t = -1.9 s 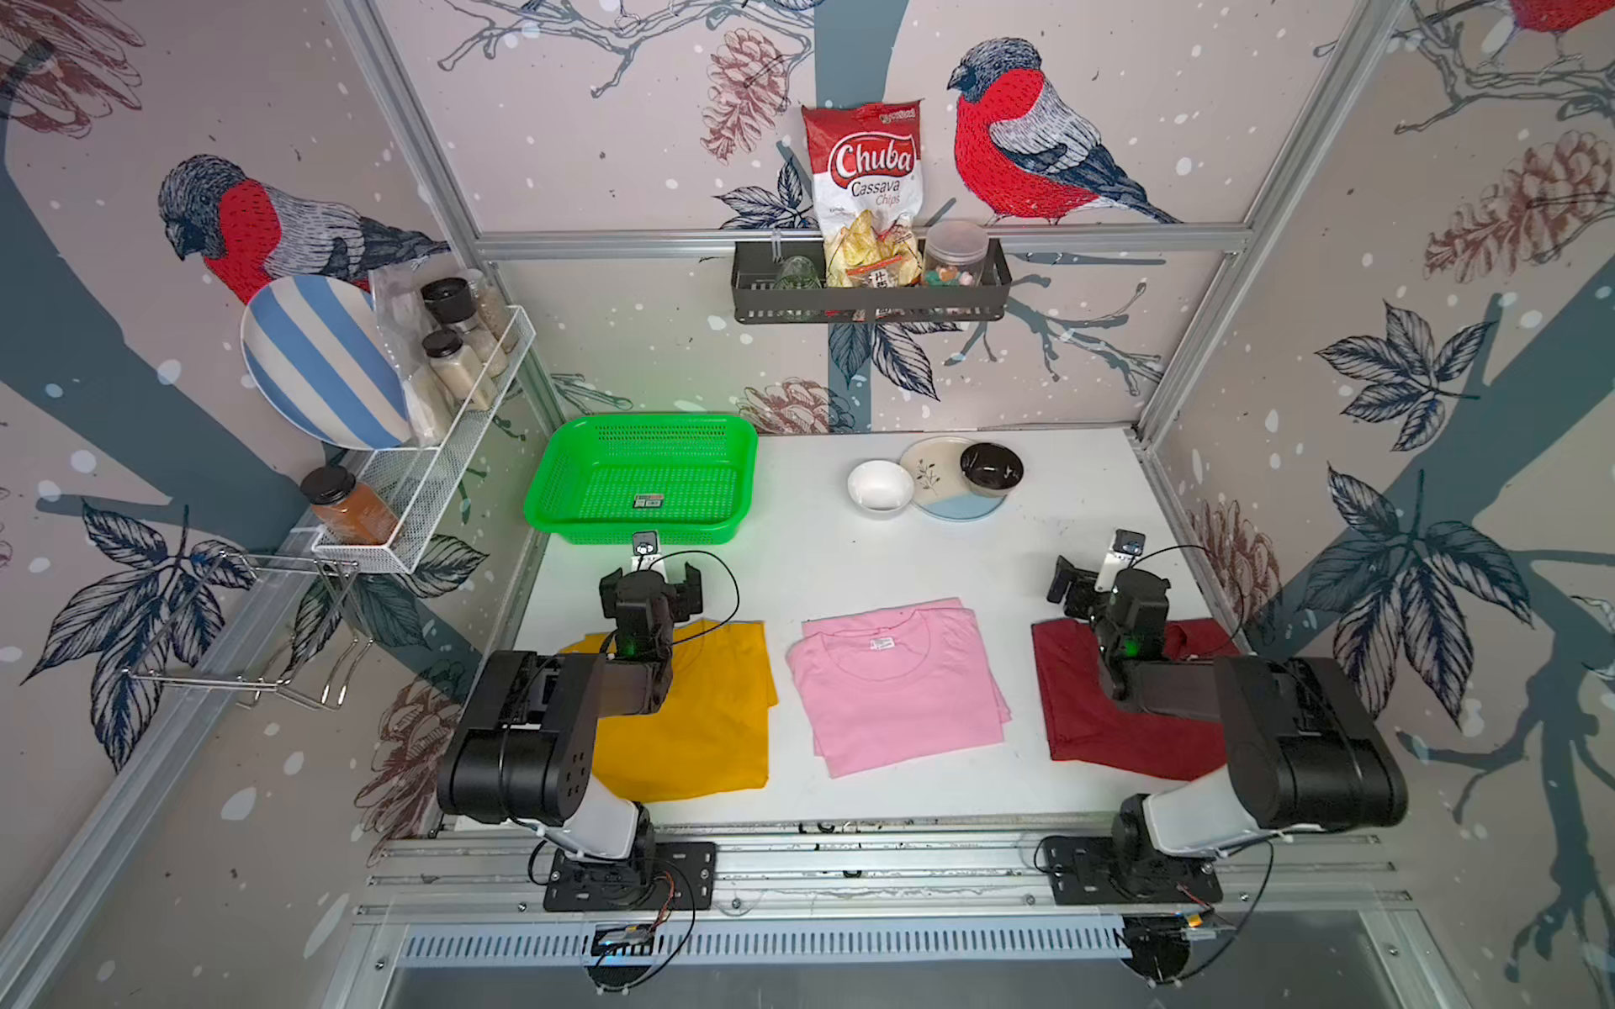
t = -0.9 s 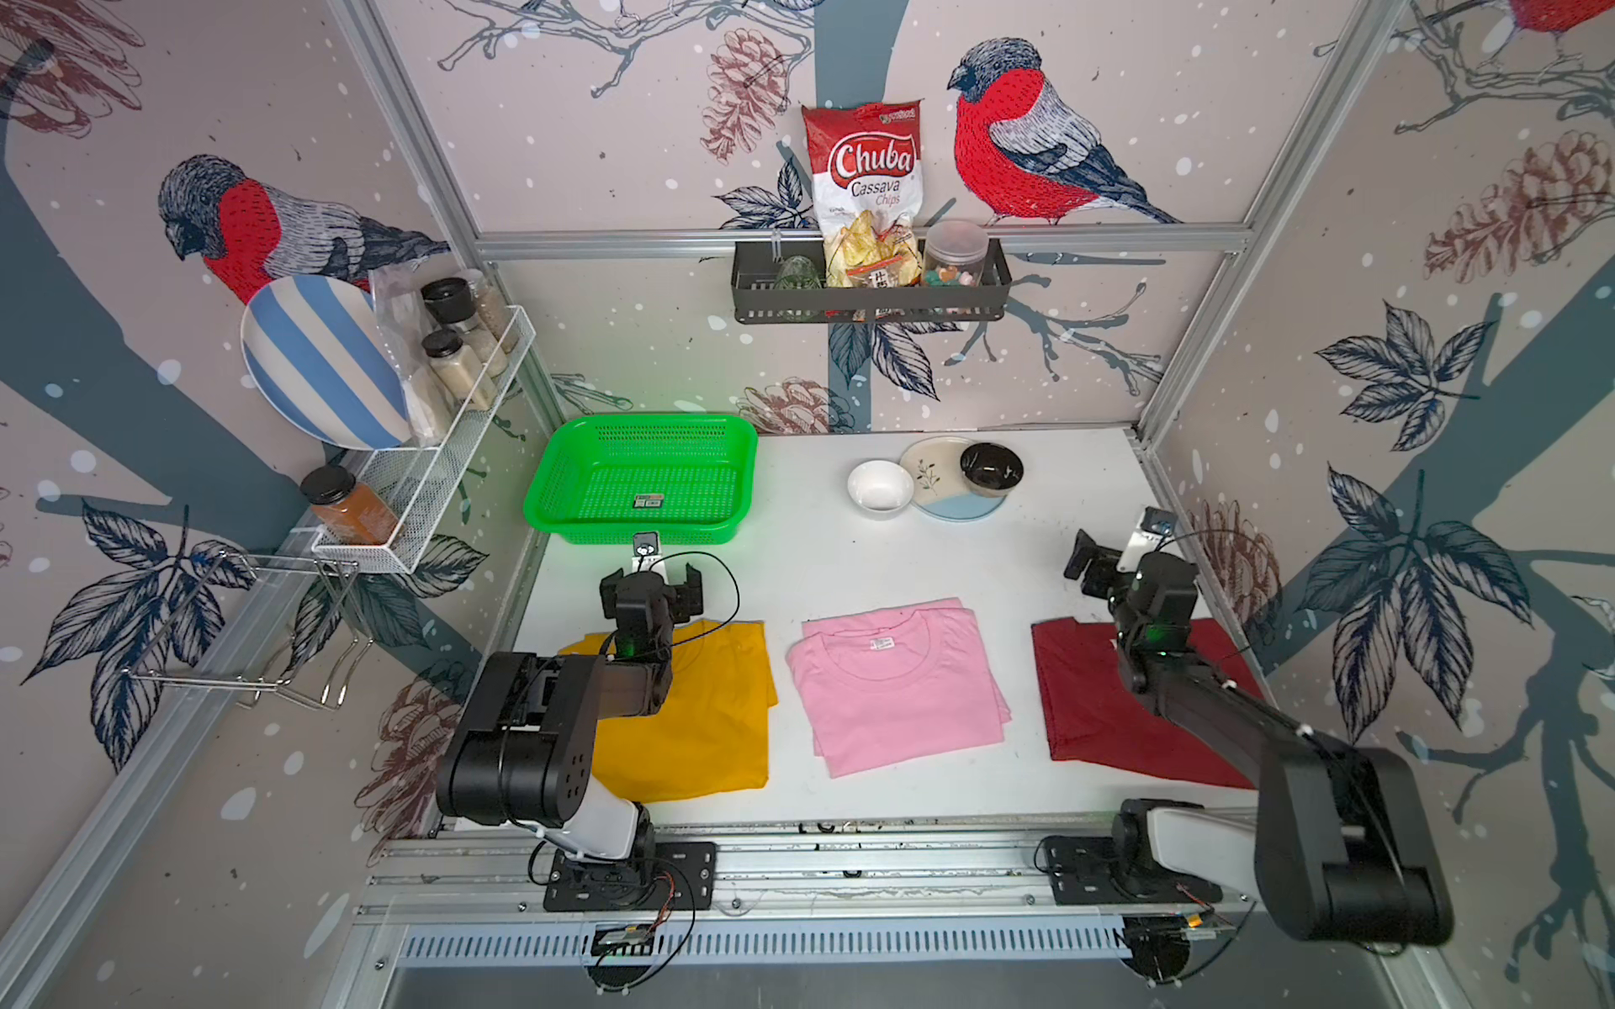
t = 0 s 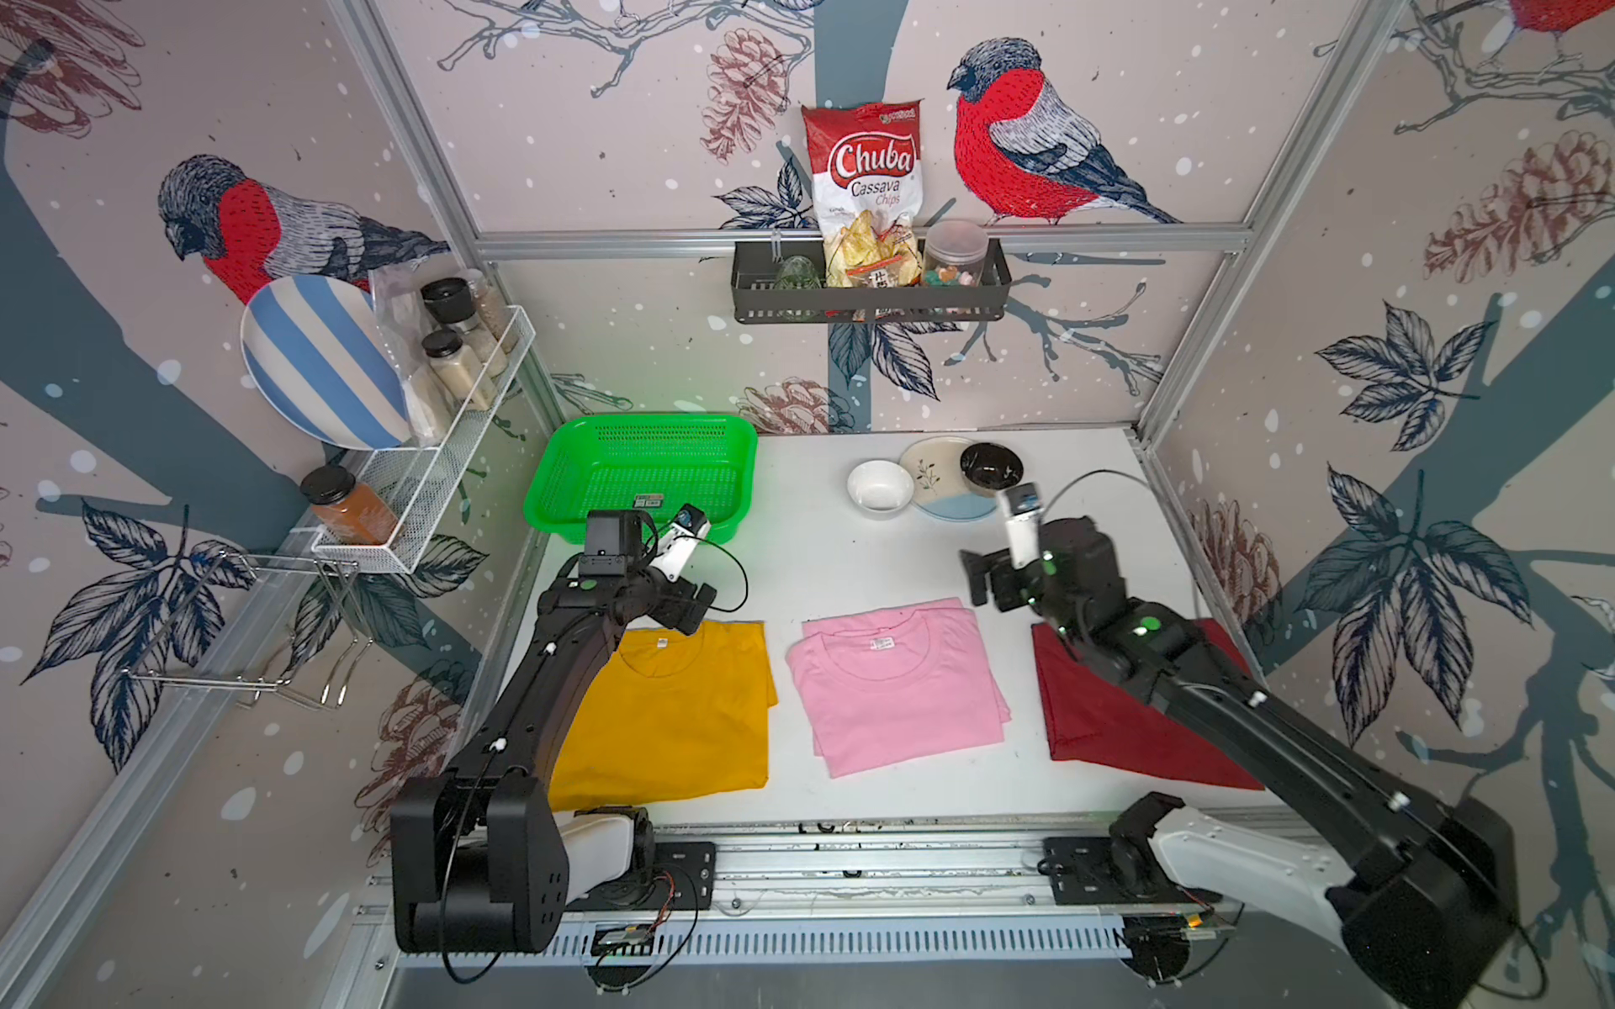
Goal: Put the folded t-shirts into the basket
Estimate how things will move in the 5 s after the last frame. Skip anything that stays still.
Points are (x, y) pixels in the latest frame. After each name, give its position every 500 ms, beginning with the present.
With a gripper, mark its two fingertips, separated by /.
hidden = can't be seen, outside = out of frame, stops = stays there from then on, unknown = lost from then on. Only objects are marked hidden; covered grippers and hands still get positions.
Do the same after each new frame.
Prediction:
yellow folded t-shirt: (664, 714) (664, 714) (664, 714) (664, 714) (669, 719) (694, 727) stops
robot's left gripper: (660, 564)/(712, 596) (613, 626)/(666, 653) (592, 648)/(646, 671) (579, 644)/(633, 666) (600, 632)/(640, 676) (673, 624)/(665, 686) (715, 610)/(688, 666) (719, 622)/(686, 672) (710, 595)/(703, 658) (671, 464)/(723, 486) (568, 458)/(633, 451)
robot's right gripper: (964, 554)/(1029, 534) (753, 645)/(781, 591) (736, 632)/(760, 604) (738, 640)/(741, 636) (732, 645)/(732, 643) (746, 666)/(745, 662) (749, 664)/(749, 660) (755, 661)/(755, 657) (755, 661)/(755, 657) (741, 659)/(741, 655) (738, 656)/(738, 653)

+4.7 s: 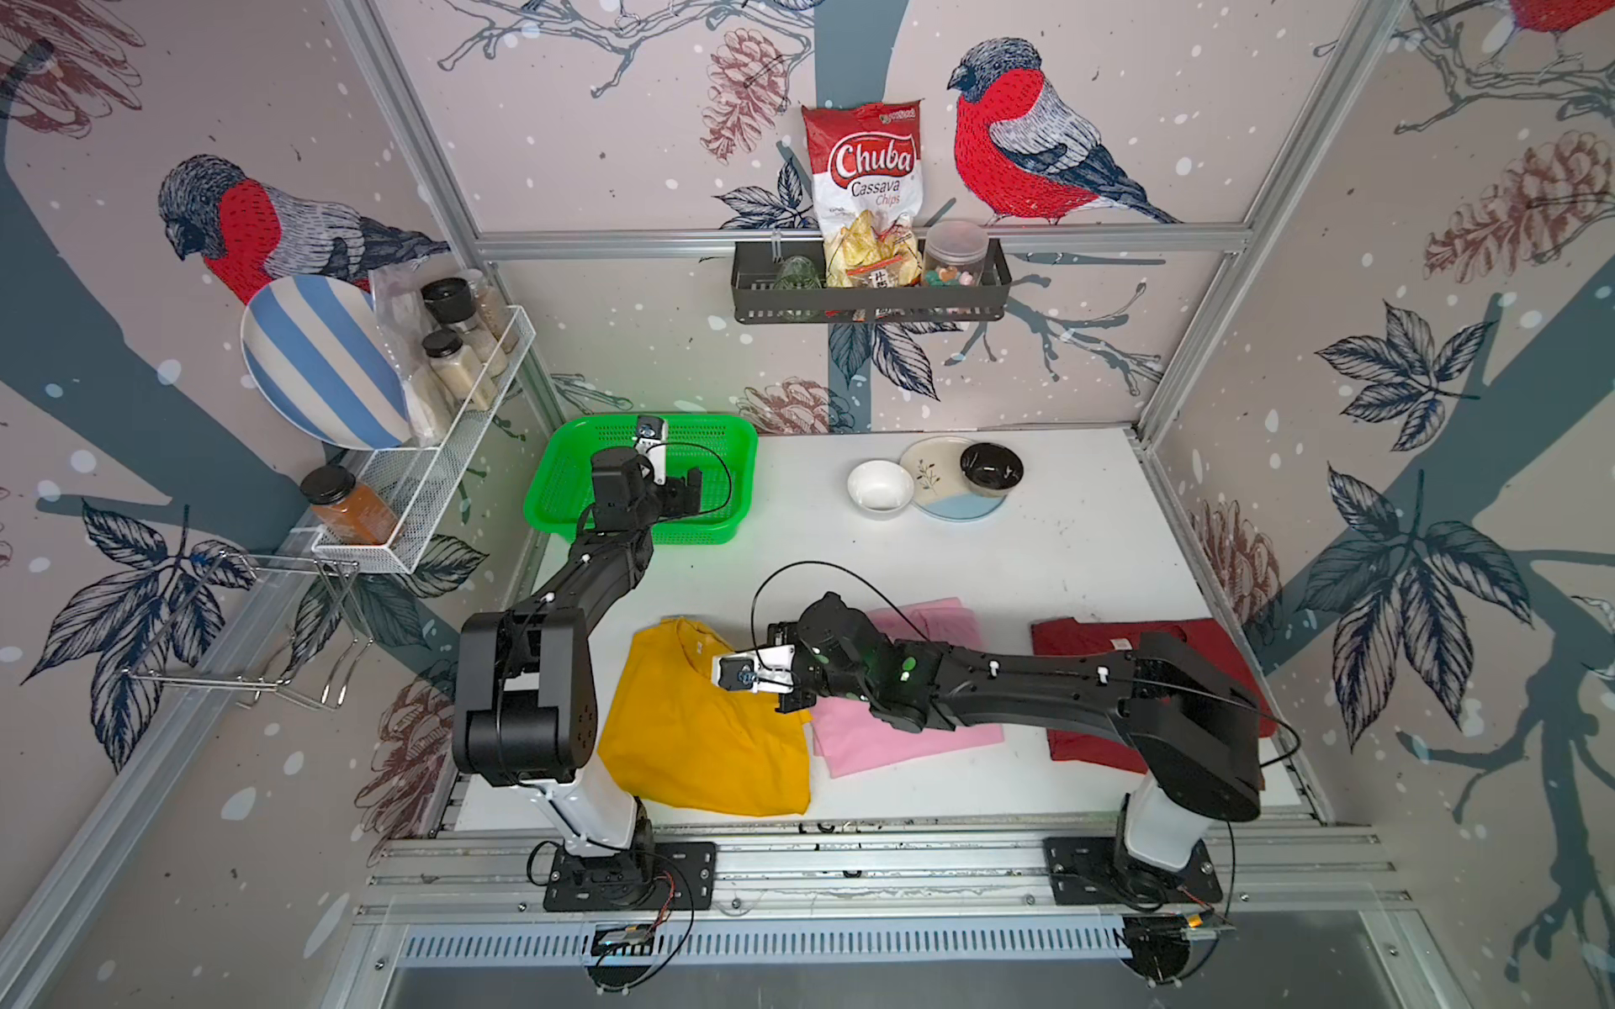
robot's left gripper: (635, 460)/(695, 468) (546, 453)/(612, 441) (544, 453)/(605, 433) (574, 427)/(631, 433) (570, 505)/(619, 508) (568, 481)/(616, 492) (583, 487)/(633, 491) (581, 437)/(636, 446) (603, 467)/(652, 479) (580, 483)/(629, 497) (625, 460)/(660, 491)
robot's right gripper: (739, 658)/(739, 655) (737, 656)/(738, 652) (731, 659)/(731, 655) (736, 647)/(737, 644) (736, 648)/(736, 645) (736, 648)/(736, 644) (735, 649)/(736, 645) (734, 650)/(735, 647) (734, 647)/(735, 644) (732, 643)/(733, 640) (744, 615)/(745, 612)

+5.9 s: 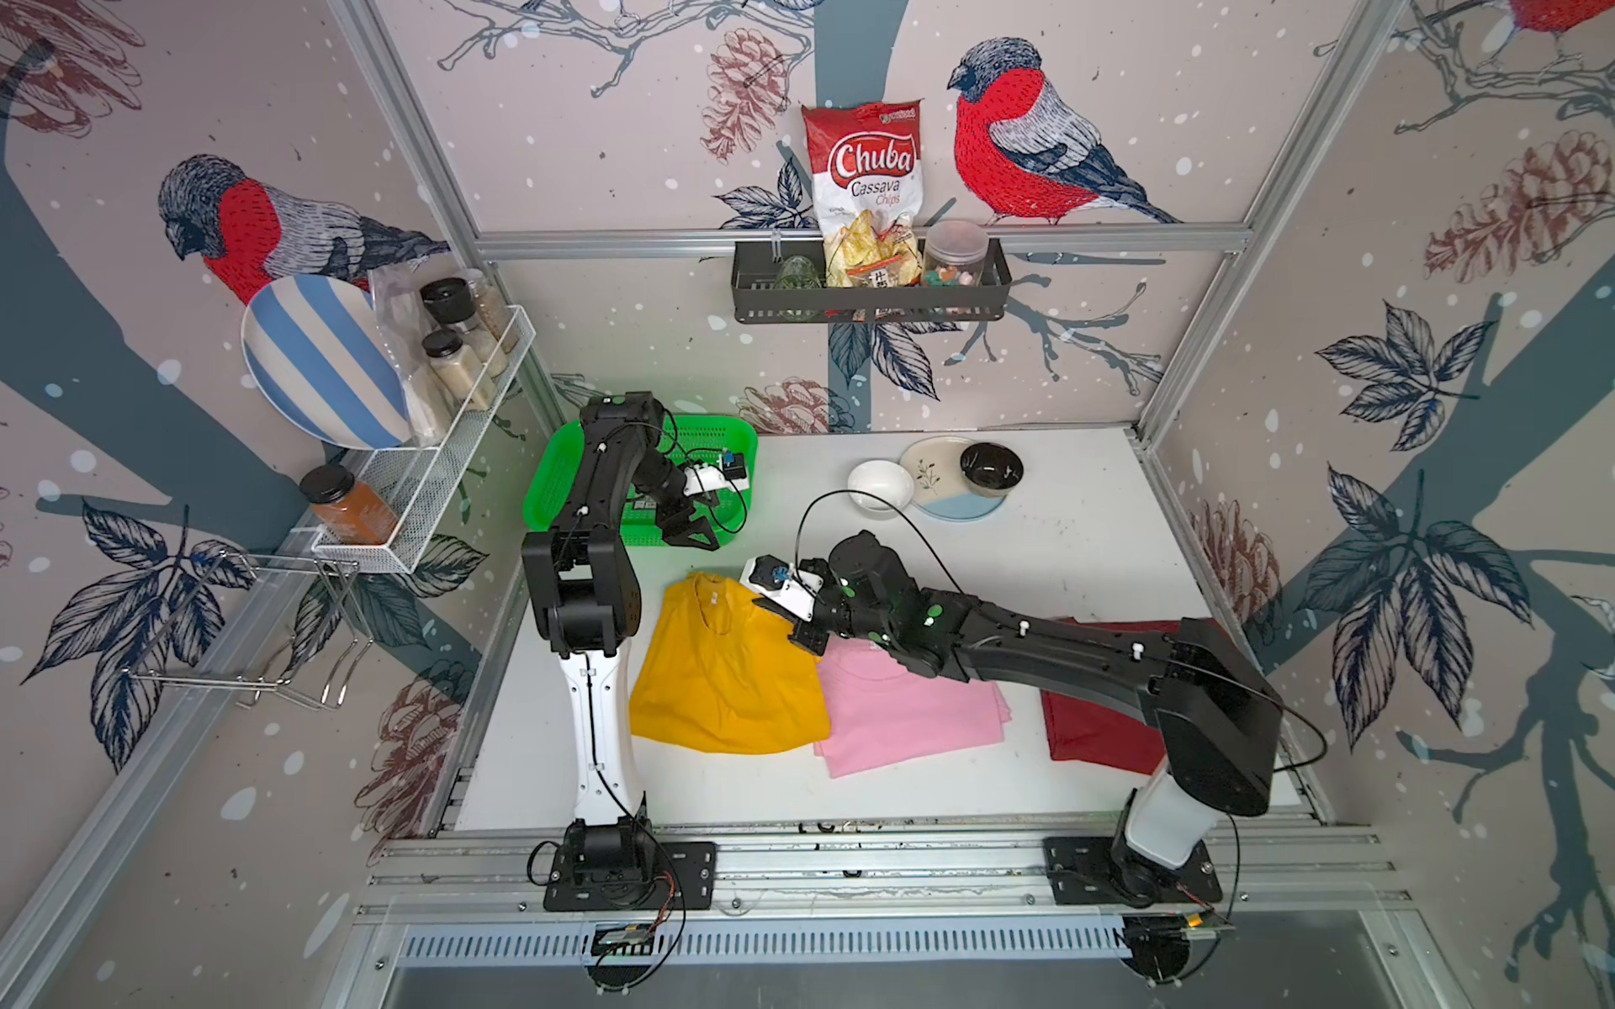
yellow folded t-shirt: (729, 666) (742, 668) (750, 667) (758, 663) (764, 661) (769, 660) (772, 658) (772, 658) (772, 651) (770, 598) (735, 531)
robot's left gripper: (716, 505)/(716, 547) (755, 532)/(725, 582) (782, 562)/(744, 601) (776, 576)/(738, 609) (775, 584)/(736, 615) (778, 575)/(741, 606) (769, 572)/(738, 601) (751, 577)/(738, 590) (739, 578)/(737, 580) (724, 530)/(723, 533) (671, 482)/(672, 485)
robot's right gripper: (757, 599)/(758, 596) (773, 595)/(774, 592) (774, 610)/(774, 606) (808, 592)/(810, 590) (831, 596)/(833, 594) (857, 595)/(859, 594) (855, 597)/(857, 597) (852, 596)/(854, 596) (843, 584)/(845, 583) (818, 526)/(820, 526) (783, 472)/(785, 471)

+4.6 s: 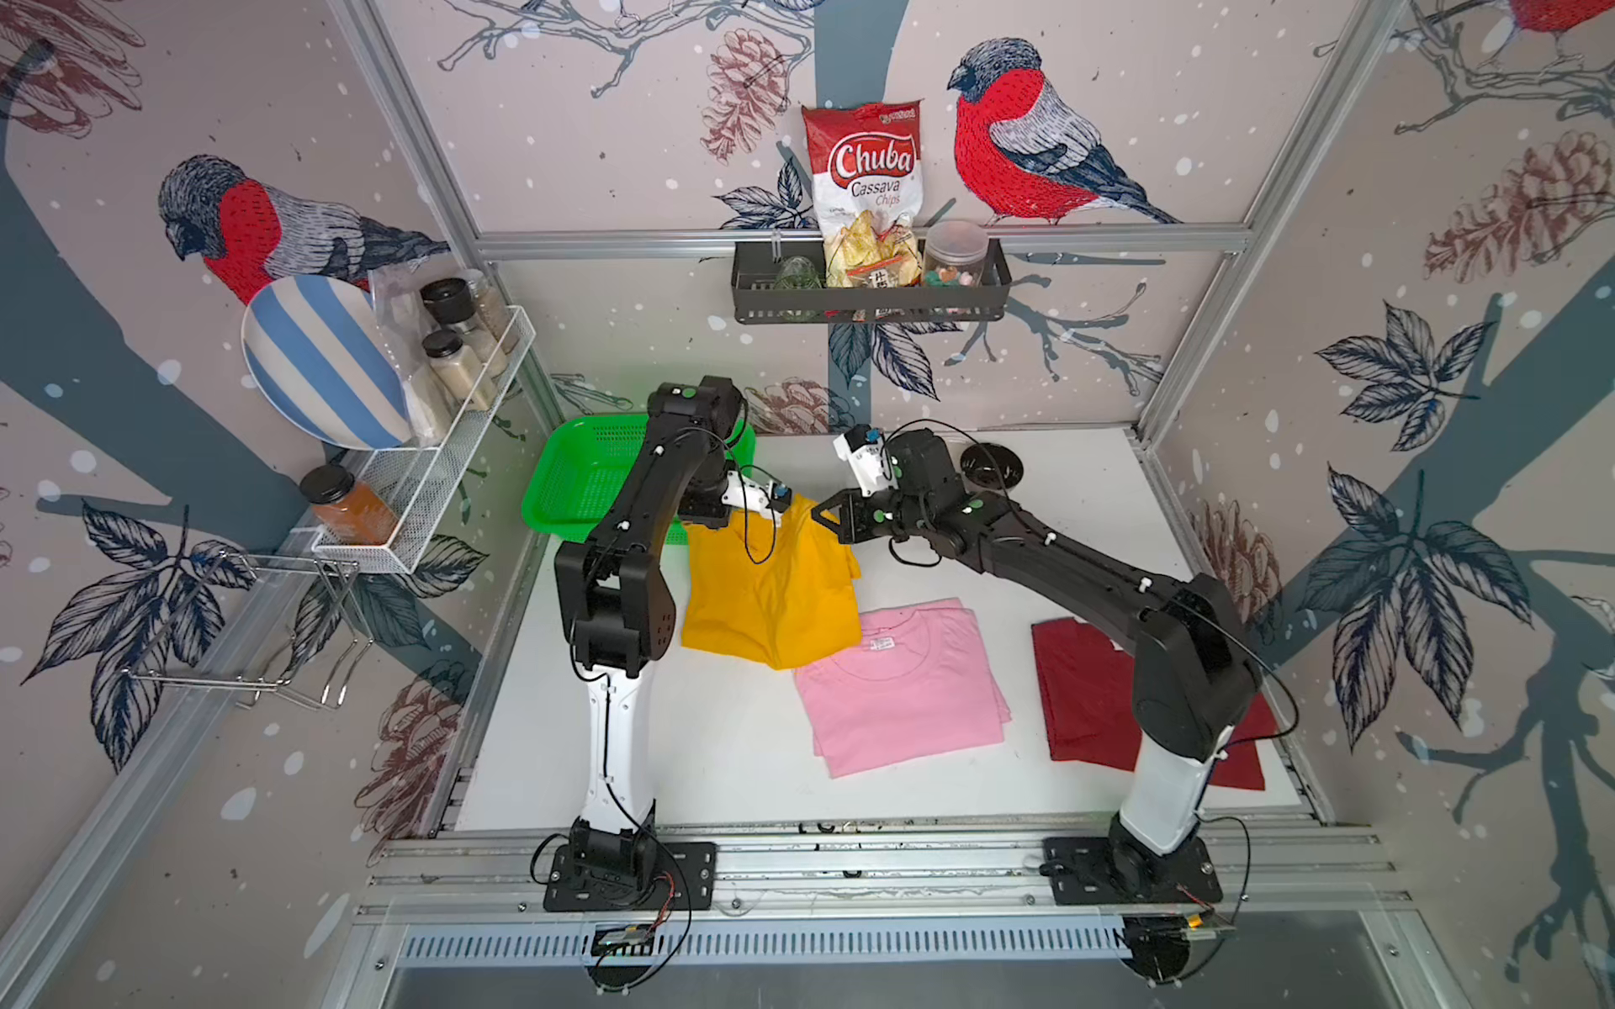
yellow folded t-shirt: (770, 585) (727, 517) (707, 532) (752, 565) (824, 580) (818, 554) (758, 545) (747, 536) (751, 524) stops
green plastic basket: (643, 477) (643, 477) (643, 477) (656, 484) (728, 507) (742, 522) stops
robot's left gripper: (714, 522)/(714, 525) (654, 473)/(654, 477) (655, 477)/(656, 480) (730, 524)/(730, 527) (810, 556)/(811, 559) (786, 503)/(787, 506) (689, 489)/(691, 492) (683, 475)/(684, 478) (706, 469)/(707, 472) (708, 460)/(710, 470) (684, 401)/(704, 445)
robot's right gripper: (813, 513)/(816, 513) (767, 470)/(769, 469) (735, 465)/(737, 465) (793, 502)/(795, 502) (884, 518)/(887, 518) (841, 496)/(843, 495) (787, 476)/(789, 475) (793, 479)/(795, 479) (805, 480)/(807, 480) (813, 486)/(830, 487) (810, 458)/(838, 458)

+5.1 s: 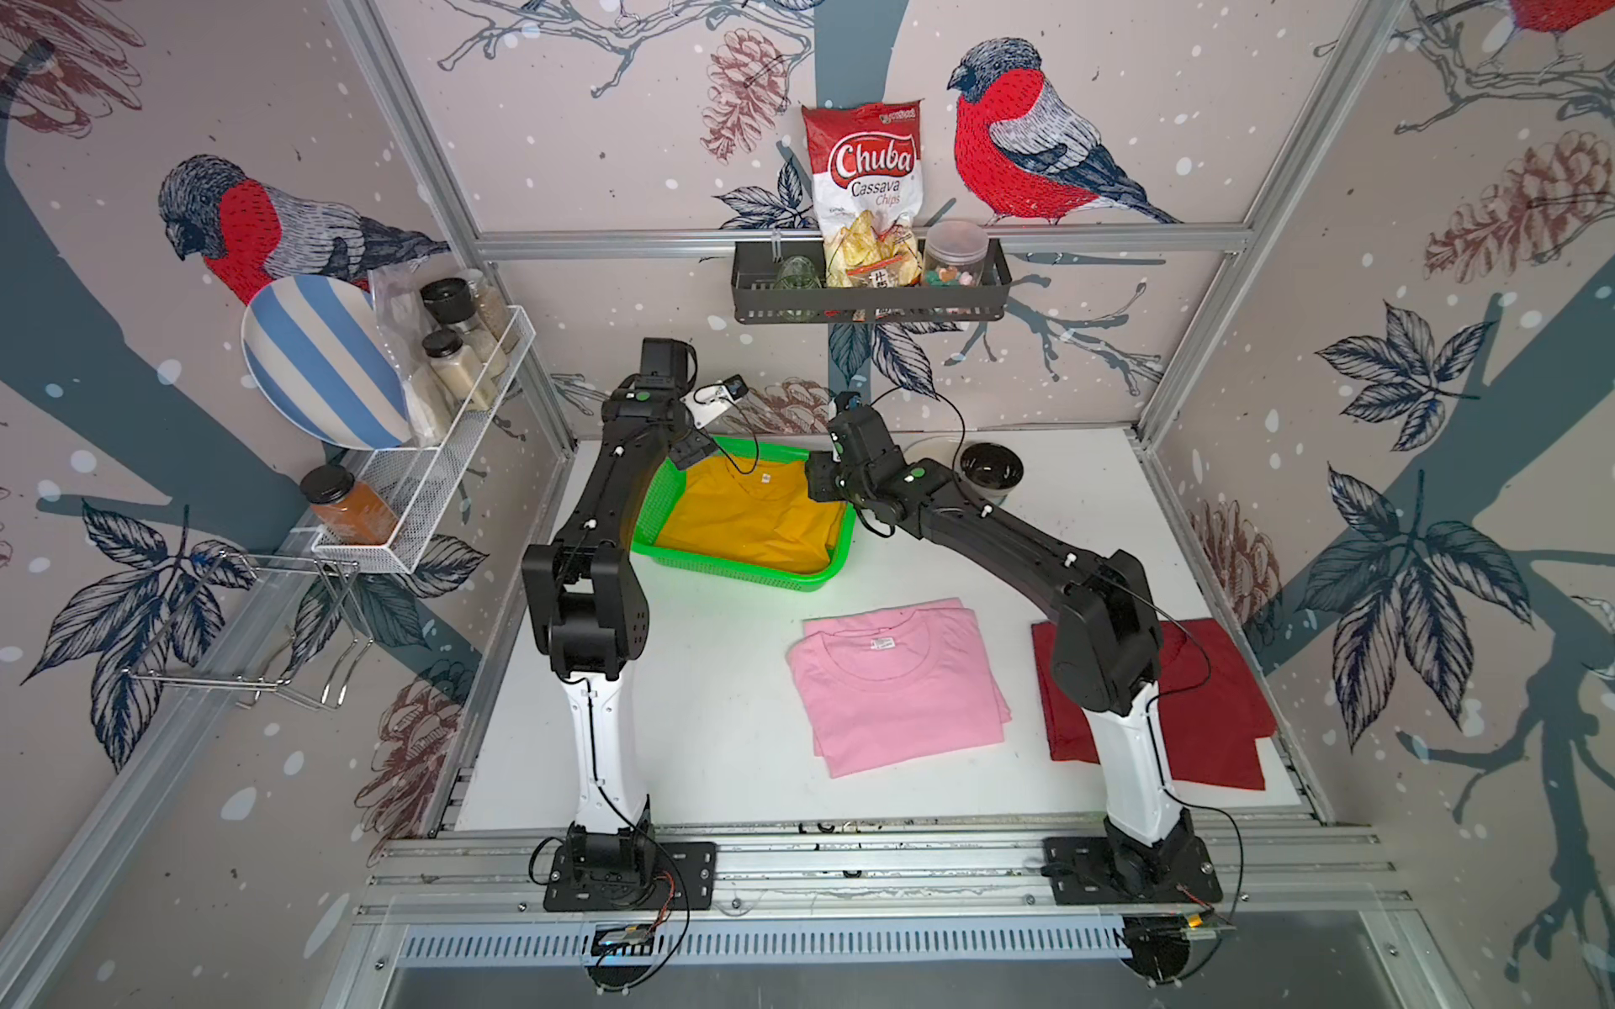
yellow folded t-shirt: (750, 512) (750, 512) (748, 515) (742, 532) (734, 550) (732, 552) (733, 553) (737, 555) stops
green plastic basket: (742, 512) (739, 510) (739, 513) (738, 531) (731, 548) (729, 550) (730, 550) (735, 552) stops
robot's left gripper: (669, 405)/(696, 448) (616, 482)/(665, 504) (582, 494)/(639, 509) (571, 512)/(629, 526) (587, 542)/(643, 557) (566, 568)/(622, 565) (591, 589)/(637, 576) (601, 592)/(643, 578) (598, 590)/(640, 577) (608, 530)/(659, 535) (773, 593)/(797, 644)
robot's right gripper: (808, 466)/(839, 465) (822, 512)/(860, 520) (837, 528)/(854, 529) (844, 521)/(853, 521) (816, 499)/(842, 490) (784, 535)/(817, 528) (798, 548)/(827, 546) (813, 564)/(819, 563) (818, 557)/(845, 554) (862, 543)/(898, 539) (953, 575)/(998, 593)

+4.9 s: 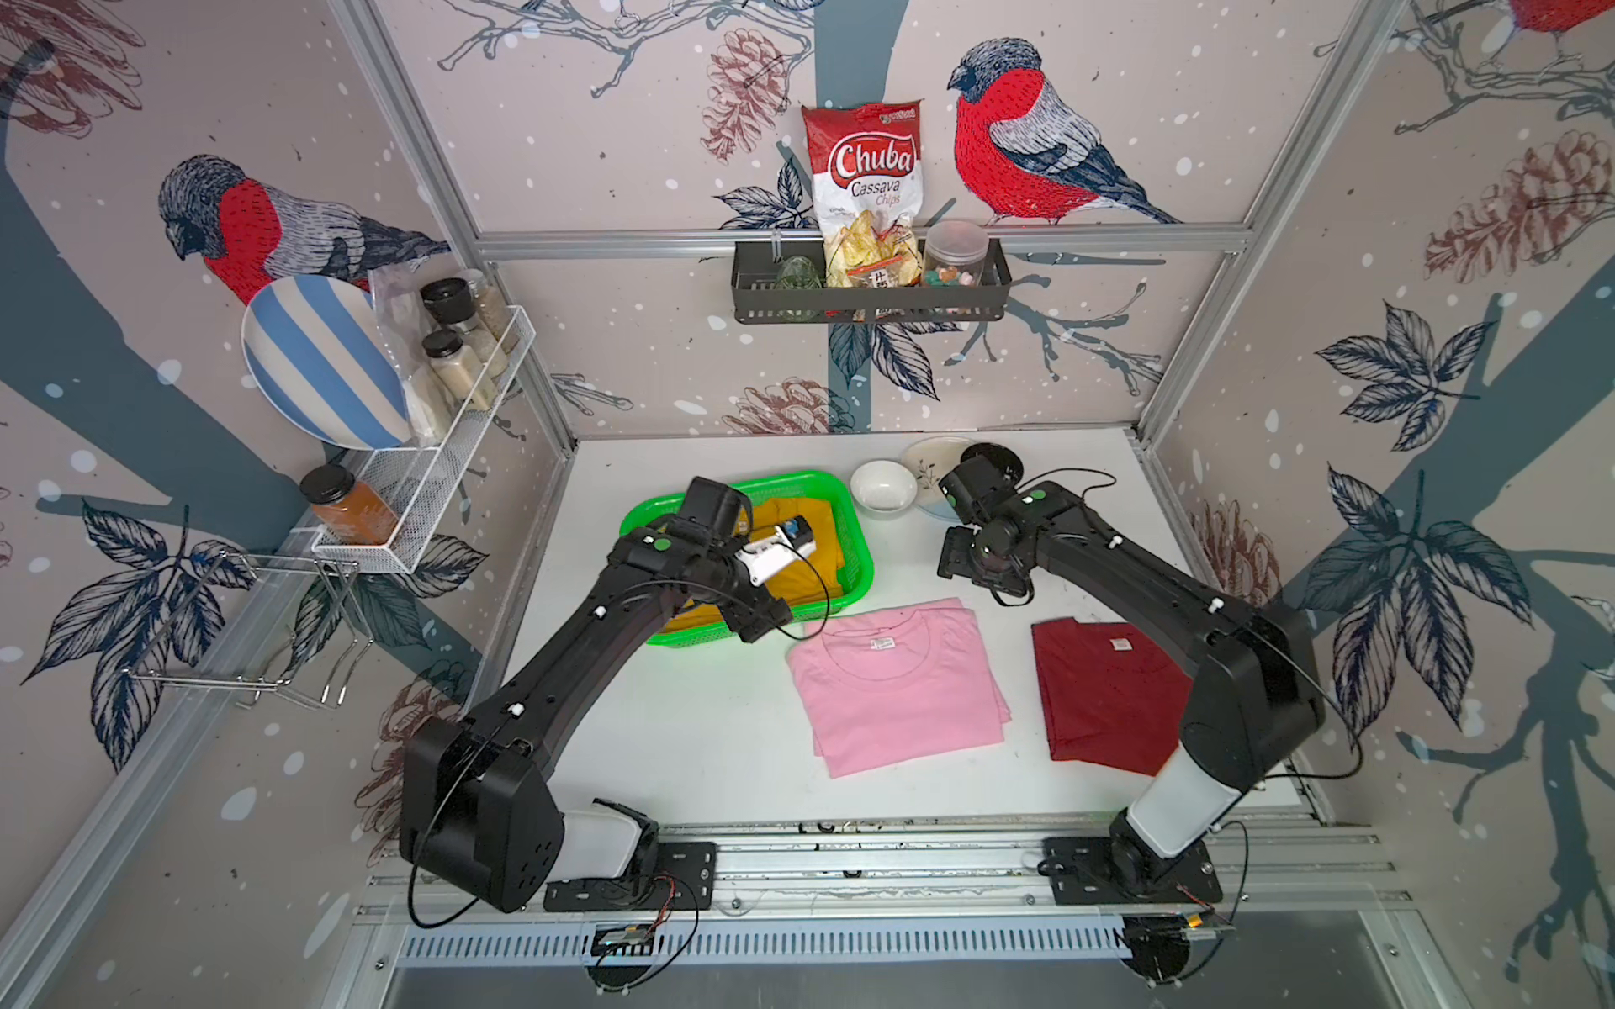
pink folded t-shirt: (898, 684) (898, 684) (906, 686) (924, 692) (943, 698) (948, 687) (951, 678) (944, 653) (935, 624) (861, 601) (767, 585)
robot's left gripper: (758, 571)/(786, 616) (782, 623)/(797, 678) (782, 626)/(797, 682) (823, 616)/(830, 671) (908, 570)/(907, 618) (916, 589)/(904, 637) (897, 602)/(885, 645) (888, 618)/(887, 621) (889, 586)/(888, 589) (794, 560)/(794, 564) (686, 591)/(688, 594)
robot's right gripper: (950, 567)/(998, 579) (936, 584)/(969, 615) (943, 606)/(965, 632) (987, 637)/(1002, 652) (1024, 649)/(1026, 652) (1014, 619)/(1016, 621) (1011, 599)/(1013, 601) (1010, 585)/(1012, 587) (1011, 563)/(1013, 566) (945, 502)/(947, 505) (813, 506)/(815, 508)

